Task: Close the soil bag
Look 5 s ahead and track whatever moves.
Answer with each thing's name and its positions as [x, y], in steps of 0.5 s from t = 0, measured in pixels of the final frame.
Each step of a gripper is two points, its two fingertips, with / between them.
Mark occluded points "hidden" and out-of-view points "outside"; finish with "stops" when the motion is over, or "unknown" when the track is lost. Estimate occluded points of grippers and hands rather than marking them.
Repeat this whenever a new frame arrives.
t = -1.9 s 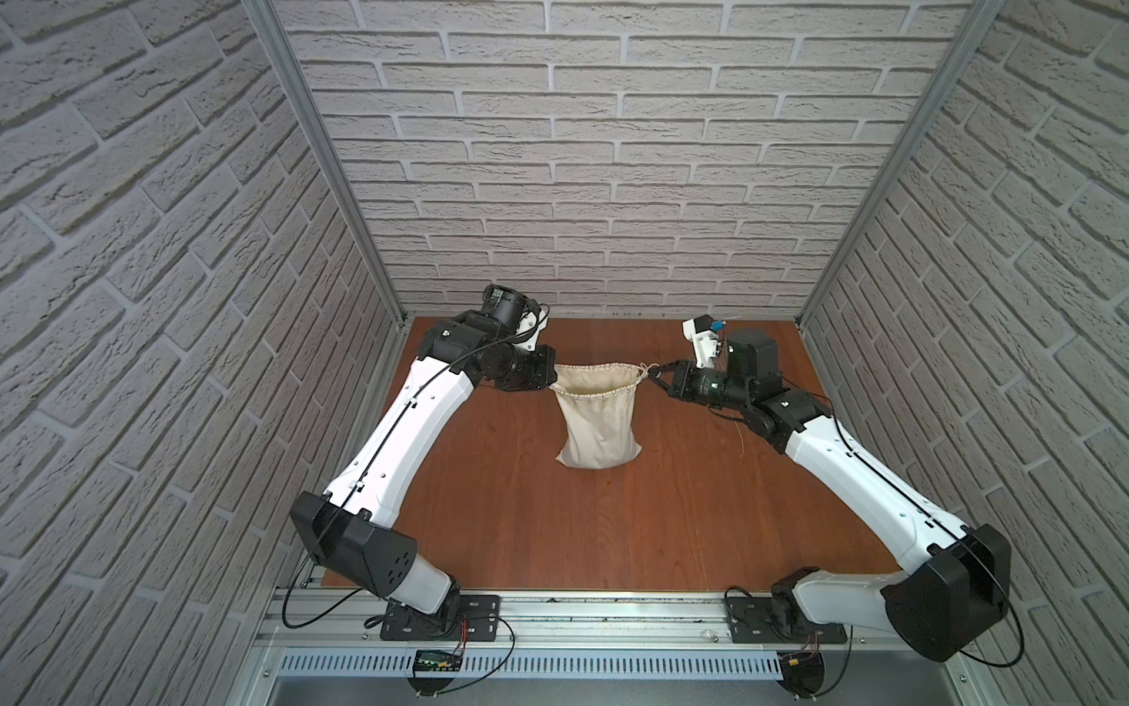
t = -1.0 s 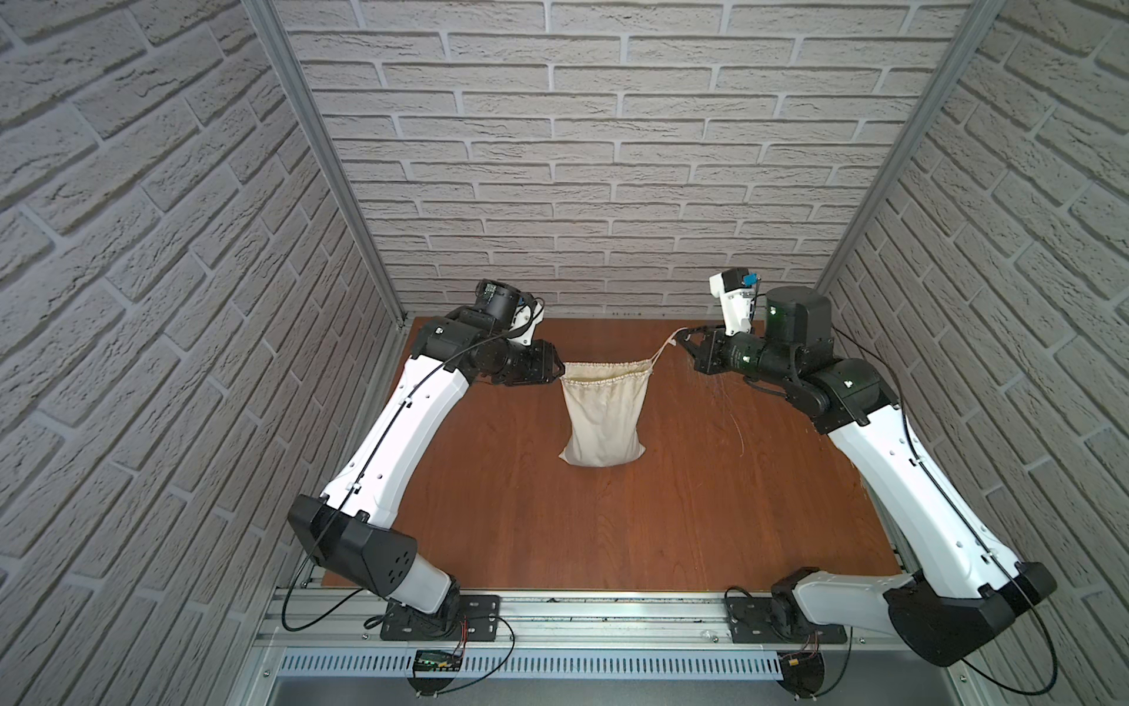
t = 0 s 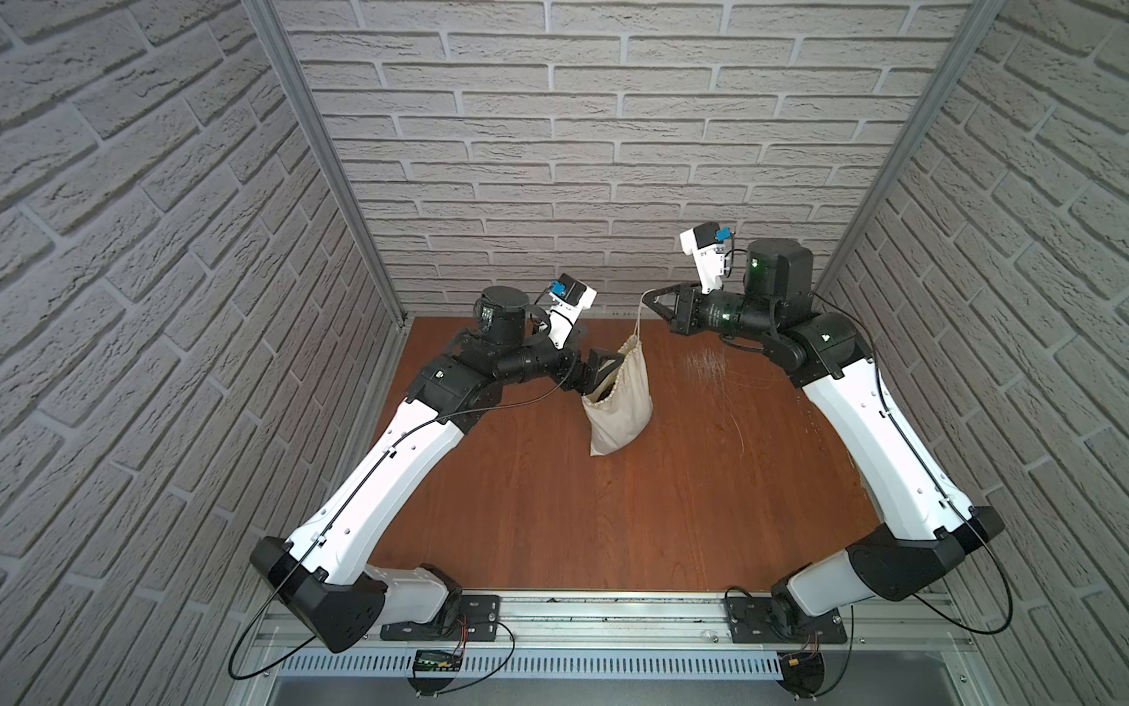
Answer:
robot's left gripper: [591, 333]/[623, 358] [617, 331]/[638, 350] [635, 330]/[640, 334] [640, 332]/[640, 332] [641, 332]/[642, 332] [632, 337]/[635, 339] [631, 342]/[633, 343] [627, 340]/[629, 341] [633, 340]/[634, 341] stops
robot's right gripper: [644, 298]/[645, 297] [636, 298]/[637, 298] [631, 304]/[633, 304] [633, 303]/[634, 303] [635, 303]/[637, 303] [636, 301]/[637, 301] [637, 296]/[638, 296] [635, 282]/[636, 281] [643, 278]/[645, 278] [641, 272]/[643, 272] [649, 257]/[651, 256]

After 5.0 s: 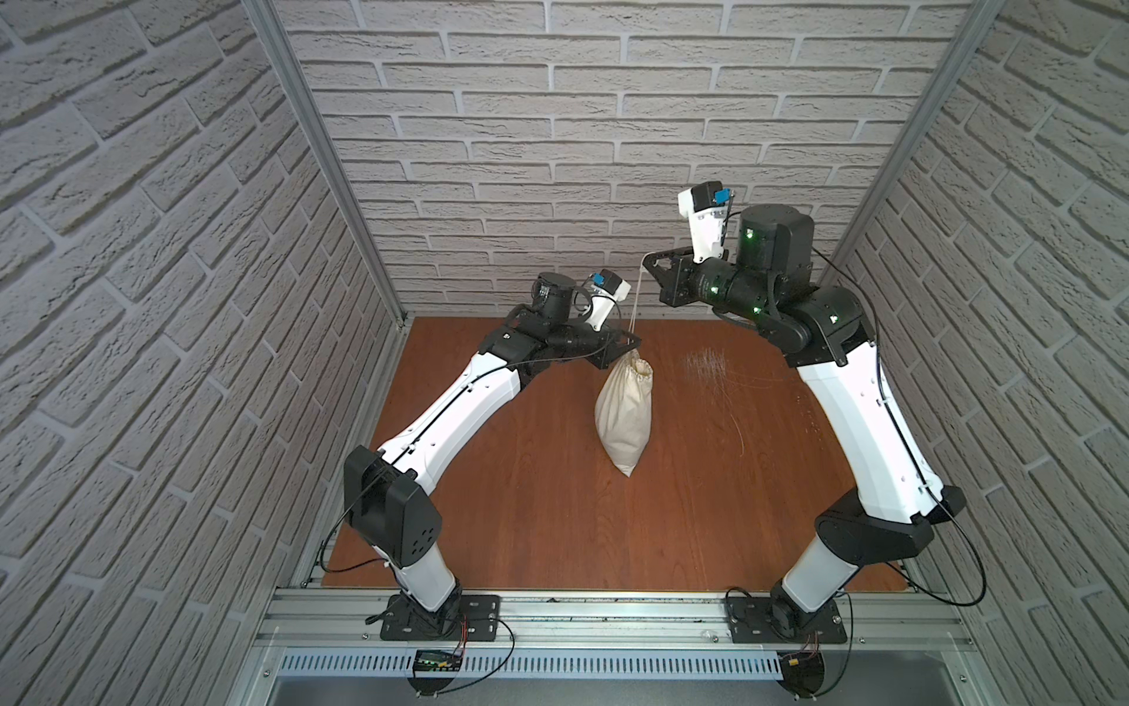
beige cloth drawstring bag: [624, 413] [626, 420] [624, 424] [619, 431] [614, 432] [633, 420] [635, 420] [635, 422] [635, 425] [631, 428] [619, 435]
robot's left gripper: [639, 343]/[641, 344] [645, 350]/[646, 350] [640, 367]/[640, 367] [638, 377]/[639, 377] [639, 384]/[640, 384] [648, 353]/[648, 353] [652, 354]/[653, 354] [652, 361]/[654, 362] [657, 365]/[658, 365] [656, 371]/[657, 371] [644, 395]/[645, 395]
robot's right gripper: [648, 257]/[650, 256] [655, 259]/[657, 259] [664, 270]/[665, 270] [662, 286]/[664, 286] [671, 311]/[673, 311] [671, 255]/[673, 256] [665, 253]/[666, 253] [668, 252]/[669, 252] [671, 249]/[672, 250] [672, 255]/[674, 256] [667, 286]/[669, 287]

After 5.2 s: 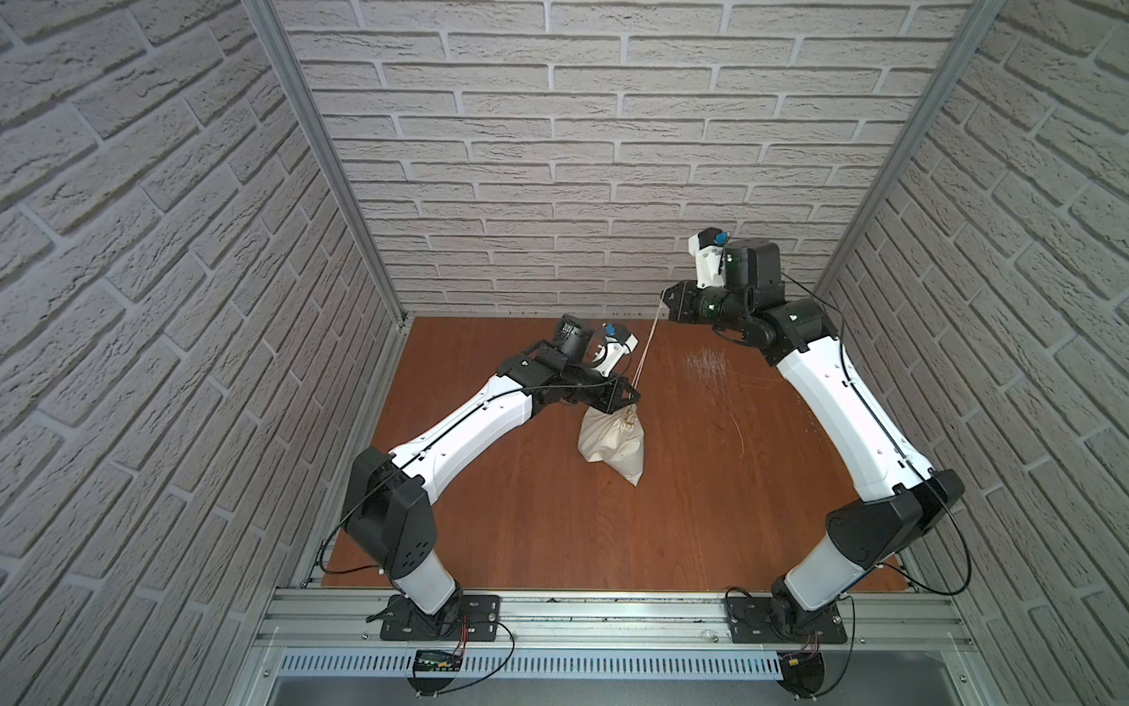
robot's left gripper: [640, 399]/[641, 400] [633, 406]/[634, 406] [639, 387]/[640, 388] [640, 375]/[641, 375] [636, 369]/[637, 370] [627, 362]/[628, 362] stops
robot's right gripper: [665, 294]/[667, 294] [669, 338]/[671, 338] [664, 355]/[666, 355] [657, 364]/[659, 364] [647, 369]/[649, 369] [649, 383]/[666, 383] [660, 379]/[692, 375] [626, 410]/[653, 388] [611, 406]/[642, 384] [613, 396]/[638, 382] [611, 391]/[628, 383]

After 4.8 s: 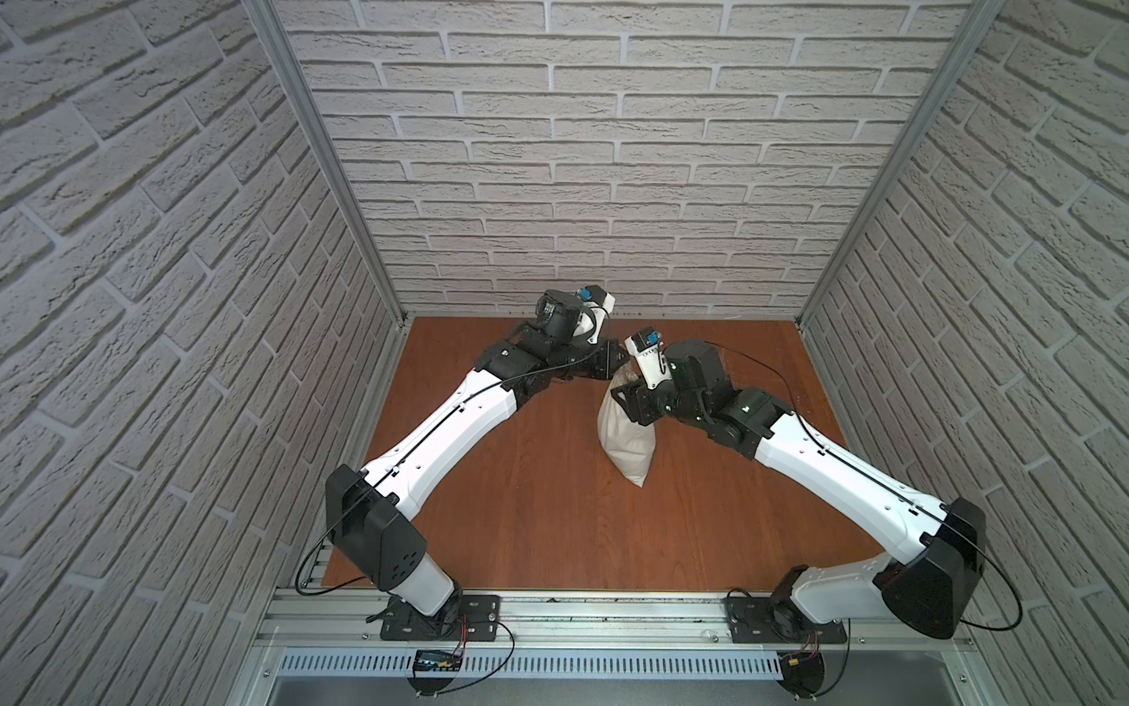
beige cloth drawstring bag: [626, 425] [623, 424] [623, 418] [640, 367] [642, 352] [637, 362] [645, 364] [627, 384] [644, 380] stops
robot's left gripper: [631, 357]/[632, 357] [629, 357]/[631, 357] [578, 351]/[618, 353] [532, 377]/[572, 372] [530, 383]/[569, 379] stops
robot's right gripper: [611, 393]/[633, 382] [618, 387]/[620, 386] [624, 375]/[626, 374] [647, 307]/[650, 306] [647, 307]/[649, 306] [641, 316]/[643, 315] [679, 313]/[681, 312] [638, 353]/[640, 352] [654, 361]/[656, 360] [666, 373]/[668, 372] [658, 374]/[677, 369]

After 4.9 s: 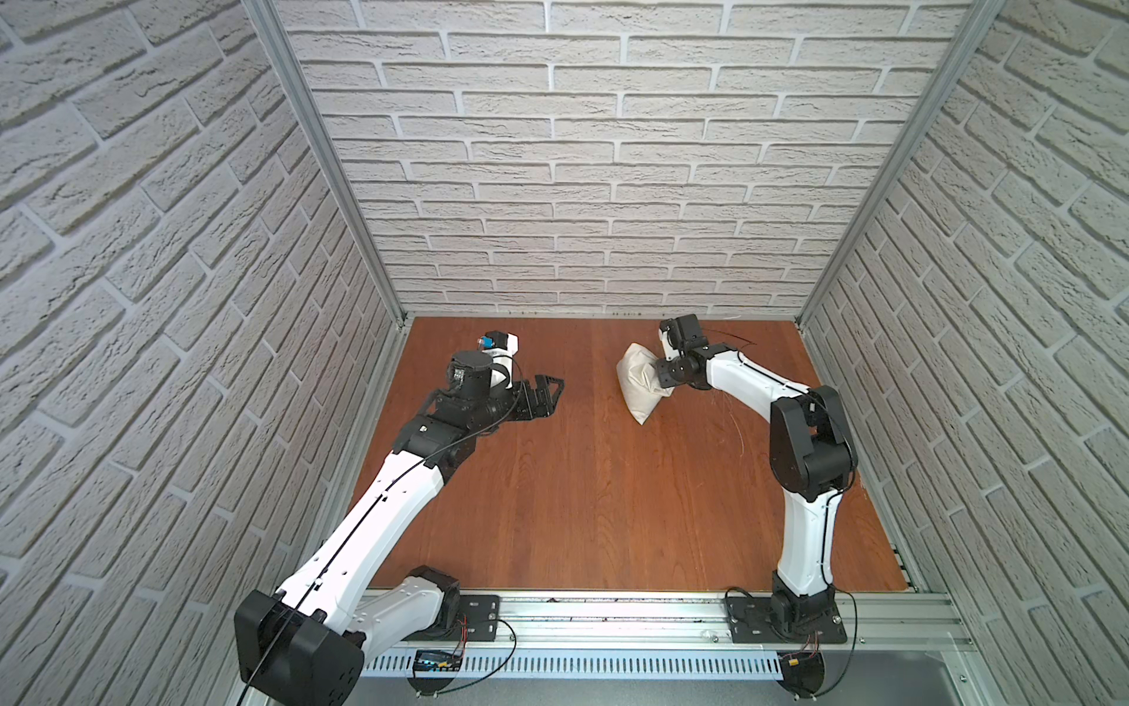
robot's left gripper: [527, 388]/[564, 385] [527, 389]/[564, 386] [521, 387]/[559, 383] [470, 386]/[509, 374] [439, 392]/[478, 378] [431, 418]/[470, 405] [437, 414]/[477, 410] stops
robot's right gripper: [659, 375]/[676, 371] [658, 357]/[686, 351] [671, 353]/[702, 349] [742, 361]/[775, 364] [735, 399]/[766, 401] [732, 406]/[761, 408] [728, 411]/[757, 412] [717, 412]/[746, 410] stops

